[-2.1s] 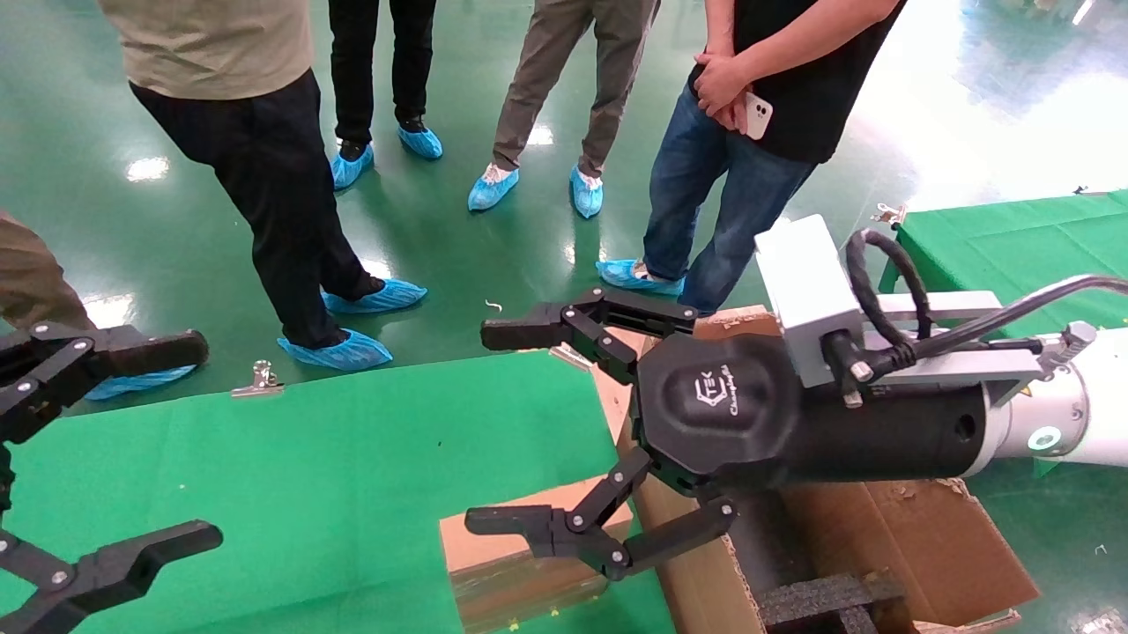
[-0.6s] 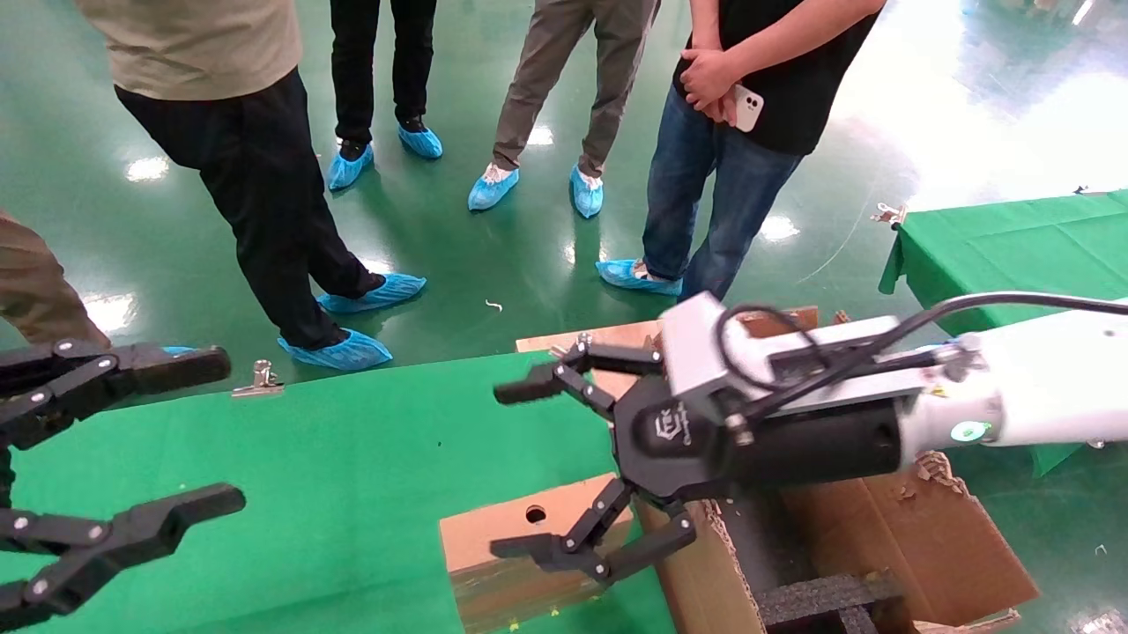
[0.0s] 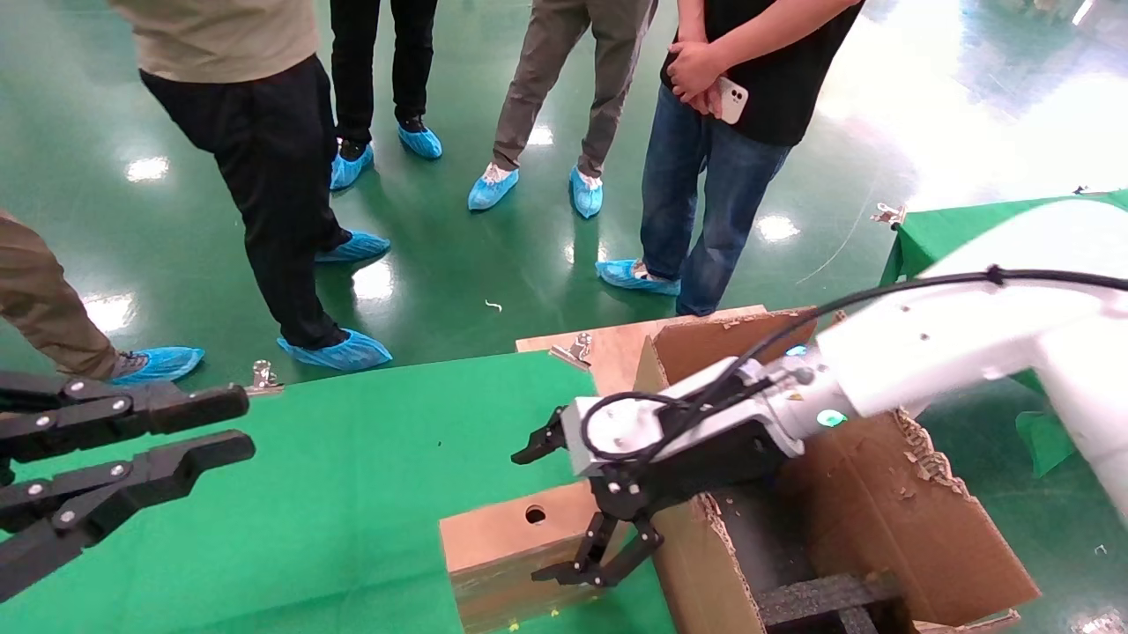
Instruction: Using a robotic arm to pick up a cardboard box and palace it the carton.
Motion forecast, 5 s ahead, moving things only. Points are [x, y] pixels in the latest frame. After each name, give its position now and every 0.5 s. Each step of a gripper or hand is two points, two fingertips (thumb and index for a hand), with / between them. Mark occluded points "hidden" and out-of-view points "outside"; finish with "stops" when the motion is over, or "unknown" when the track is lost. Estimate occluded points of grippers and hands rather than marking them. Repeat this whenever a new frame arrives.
small cardboard box: [536, 557] [536, 557] [536, 557] [535, 556] [531, 551] [526, 545] [597, 489] [687, 421] [777, 352] [861, 399] [874, 433]
hand on the left: [717, 92]/[710, 115] [711, 88]/[704, 110] [708, 86]/[702, 107] [708, 85]/[701, 106] [708, 85]/[701, 106] [707, 85]/[700, 106] [705, 84]/[698, 104] [703, 82]/[696, 102] [700, 81]/[693, 101] [700, 77]/[696, 99] [698, 67]/[693, 93]
hand on the right: [670, 49]/[668, 79] [663, 44]/[661, 76] [661, 42]/[659, 73] [661, 41]/[659, 72] [660, 41]/[658, 72] [659, 41]/[658, 72] [658, 41]/[655, 72] [656, 42]/[651, 71] [654, 42]/[648, 71] [652, 39]/[637, 68] [654, 16]/[646, 36]
robot's left gripper: [159, 456]/[153, 412] [160, 438]/[158, 428] [159, 439]/[158, 426] [158, 461]/[151, 407] [142, 503]/[129, 379] [124, 529]/[110, 366] stops
robot's right gripper: [538, 555]/[521, 465] [563, 565]/[532, 486] [568, 564]/[534, 487] [564, 561]/[534, 494] [553, 551]/[536, 511] [541, 515]/[533, 494] [547, 364]/[541, 343] [620, 305]/[616, 283] [797, 310]/[797, 290] [889, 386]/[889, 366] [891, 413]/[892, 395]

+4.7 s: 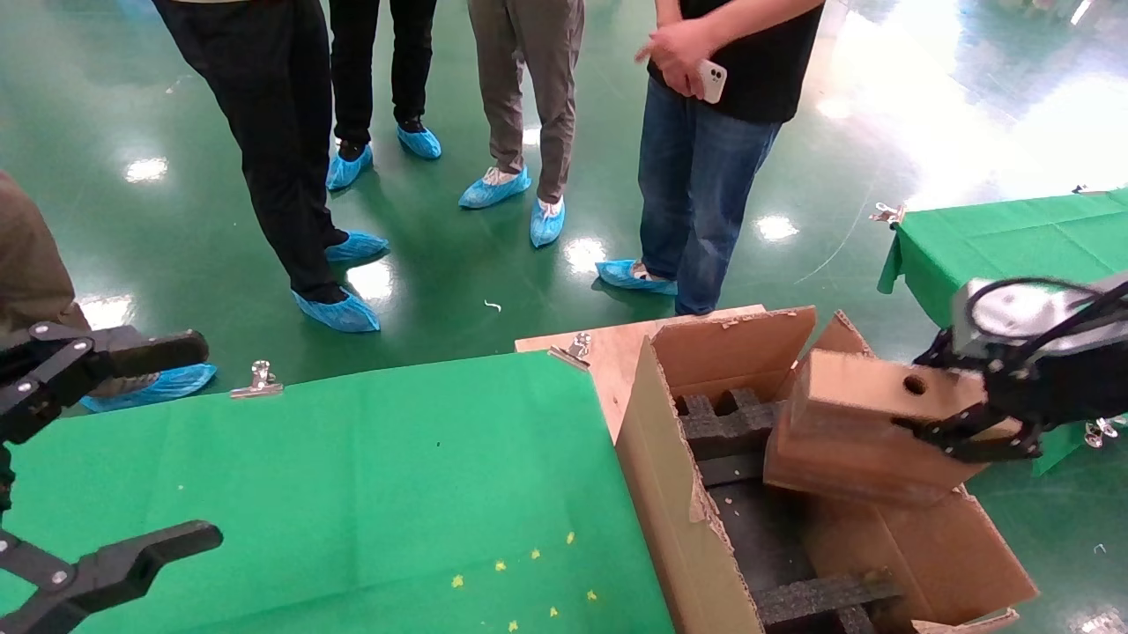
small cardboard box: [885, 430] [867, 435] [876, 429] [882, 427] [884, 435] [886, 444] [878, 458] [866, 471] [854, 482] [848, 491] [843, 500]
hand on the left: [702, 76]/[698, 99] [696, 62]/[689, 90] [696, 59]/[689, 86] [697, 58]/[691, 83] [706, 62]/[702, 91] [733, 82]/[727, 115] [750, 98]/[740, 133] [746, 99]/[735, 134] [738, 97]/[726, 131] [720, 87]/[710, 118] [698, 76]/[691, 103]
hand on the right: [650, 35]/[634, 62] [656, 4]/[654, 19] [634, 6]/[634, 27] [636, 17]/[636, 43] [691, 59]/[685, 90] [838, 133]/[814, 176] [899, 172]/[872, 218] [838, 164]/[818, 200] [755, 146]/[745, 170] [700, 101]/[694, 126] [653, 49]/[650, 78]
robot's right gripper: [897, 405]/[897, 386] [881, 411]/[884, 394] [882, 403]/[893, 393] [887, 400]/[901, 394] [885, 410]/[899, 404] [890, 414]/[904, 409] [879, 431]/[893, 427] [862, 443]/[874, 440] [843, 458]/[853, 455] [838, 478]/[847, 475] [832, 495]/[841, 492]

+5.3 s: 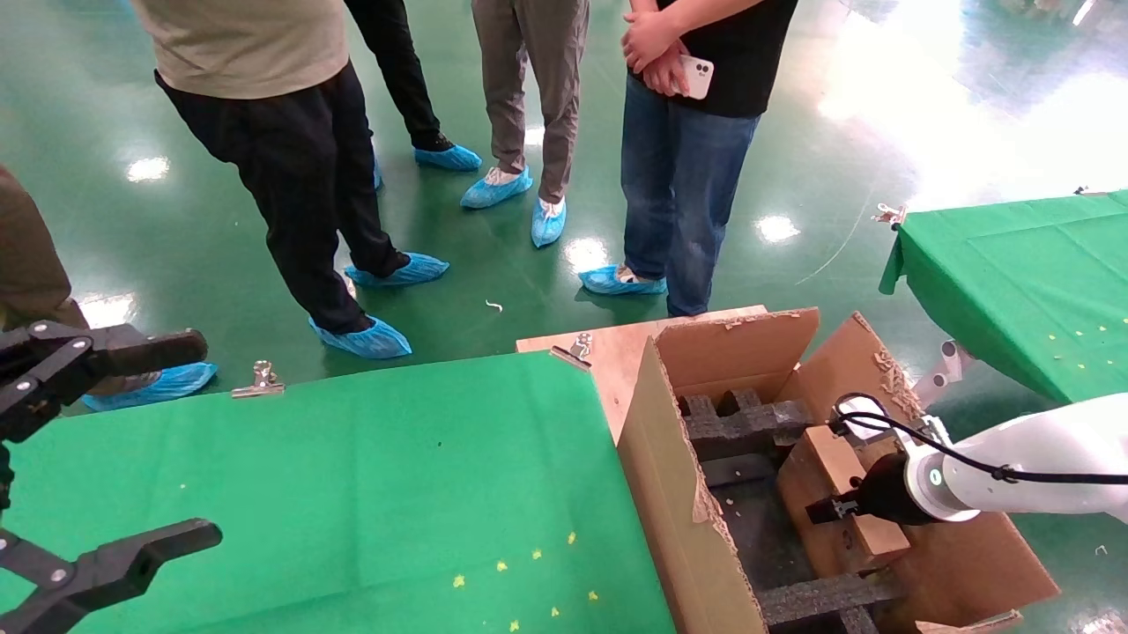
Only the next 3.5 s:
small cardboard box: [841, 505] [837, 509] [823, 512] stops
robot's right gripper: [831, 500]/[839, 497] [828, 496]/[841, 491] [820, 484]/[851, 472] [787, 412]/[836, 394] [717, 344]/[770, 324] [690, 345]/[742, 323] [633, 371]/[678, 337] [563, 407]/[599, 352]

